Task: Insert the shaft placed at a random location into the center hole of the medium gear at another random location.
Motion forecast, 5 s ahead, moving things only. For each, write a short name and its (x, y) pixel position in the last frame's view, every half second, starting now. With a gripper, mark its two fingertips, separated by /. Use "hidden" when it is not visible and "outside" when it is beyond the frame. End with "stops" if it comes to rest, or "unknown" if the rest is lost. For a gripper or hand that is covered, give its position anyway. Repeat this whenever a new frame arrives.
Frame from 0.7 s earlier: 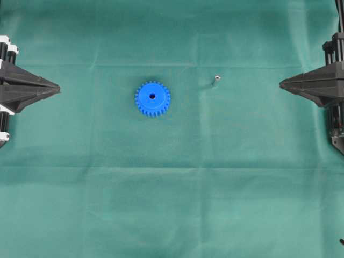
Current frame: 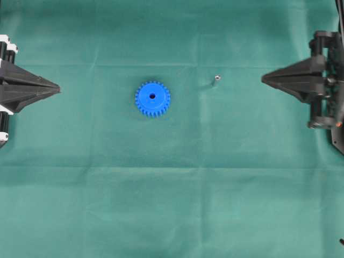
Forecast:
small metal shaft: (217, 80) (217, 80) (217, 80) (217, 80) (216, 79) (216, 75) (214, 70) (200, 74) (159, 83) (148, 84) (149, 85)
robot's right gripper: (259, 80)/(259, 74) (223, 91)/(229, 58) (210, 94)/(217, 65) (211, 90)/(217, 66) (213, 79)/(214, 75) (212, 70)/(213, 66) (214, 67)/(215, 62) (196, 74)/(197, 69) (154, 82)/(154, 77) (144, 82)/(144, 78) (144, 83)/(144, 78)

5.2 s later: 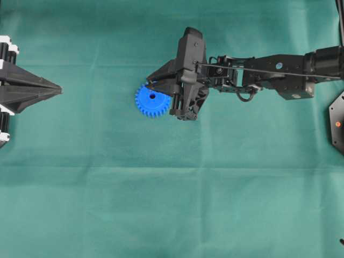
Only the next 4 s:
small metal shaft: (149, 85) (150, 88) (150, 88) (151, 91) (151, 93) (152, 96) stops
robot's right gripper: (144, 84)/(145, 79) (144, 88)/(145, 83) (144, 88)/(145, 83) (143, 86)/(144, 81) (145, 93)/(146, 88) (146, 95)/(147, 91) (147, 96)/(148, 92) (143, 107)/(148, 78) (154, 101)/(159, 71)

